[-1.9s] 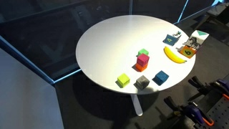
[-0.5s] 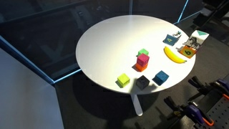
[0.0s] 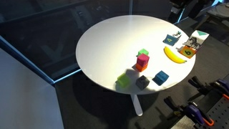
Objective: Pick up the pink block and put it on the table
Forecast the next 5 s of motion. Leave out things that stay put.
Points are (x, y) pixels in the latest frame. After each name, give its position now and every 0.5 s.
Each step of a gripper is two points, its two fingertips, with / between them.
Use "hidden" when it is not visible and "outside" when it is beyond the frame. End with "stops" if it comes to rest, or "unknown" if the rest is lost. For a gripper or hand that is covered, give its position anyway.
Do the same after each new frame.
gripper: (191, 18)/(172, 23) (176, 24)/(158, 28) (167, 29)/(152, 36) (161, 34)/(146, 41) (161, 39)/(148, 45) (159, 44)/(146, 50) (156, 46)/(144, 52) (155, 45)/(143, 51) (154, 46)/(142, 51) (150, 48)/(139, 55) (148, 51)/(139, 58)

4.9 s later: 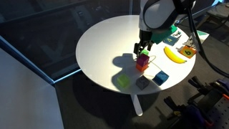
pink block: (143, 59) (143, 59) (143, 60) (144, 60) (144, 59) (148, 56) (155, 57) (157, 59) (155, 61) (154, 61) (152, 60)
gripper: (149, 51)/(139, 57) (147, 52)/(138, 59) (147, 54)/(139, 61) (145, 57)/(140, 61) (145, 56)/(140, 60) (149, 54)/(144, 58) (157, 55)/(151, 59) (159, 57)/(154, 61) (157, 59)/(152, 62) (155, 59)/(150, 62) (153, 57)/(148, 60)

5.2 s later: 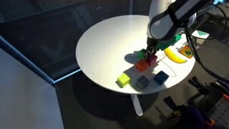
gripper: (153, 57)/(147, 60) (154, 55)/(145, 61) (154, 55)/(145, 60) (158, 55)/(148, 61) (166, 54)/(155, 60) (166, 52)/(156, 59) (165, 46)/(154, 53) (172, 45)/(159, 52) (181, 40)/(167, 48) (185, 35)/(170, 43) (186, 33)/(171, 41)

